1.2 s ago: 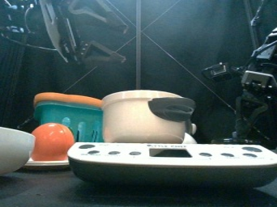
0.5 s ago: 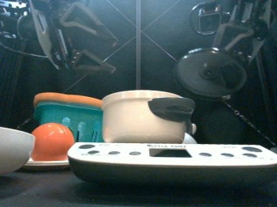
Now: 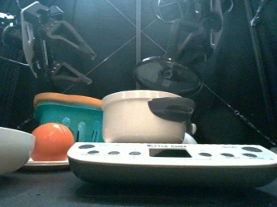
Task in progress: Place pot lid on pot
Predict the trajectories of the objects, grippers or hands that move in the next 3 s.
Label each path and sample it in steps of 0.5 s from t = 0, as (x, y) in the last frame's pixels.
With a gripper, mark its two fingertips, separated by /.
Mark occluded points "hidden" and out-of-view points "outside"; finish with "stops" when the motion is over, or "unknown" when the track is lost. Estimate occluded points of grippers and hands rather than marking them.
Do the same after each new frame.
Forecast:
dark transparent pot lid: (168, 76) (155, 81) (149, 89) (146, 92) (144, 94) stops
right gripper: (170, 64)/(169, 68) (155, 69)/(160, 72) (149, 78)/(154, 80) (147, 82)/(151, 83) (145, 83)/(150, 84) (144, 84)/(150, 86) (147, 86)/(152, 87)

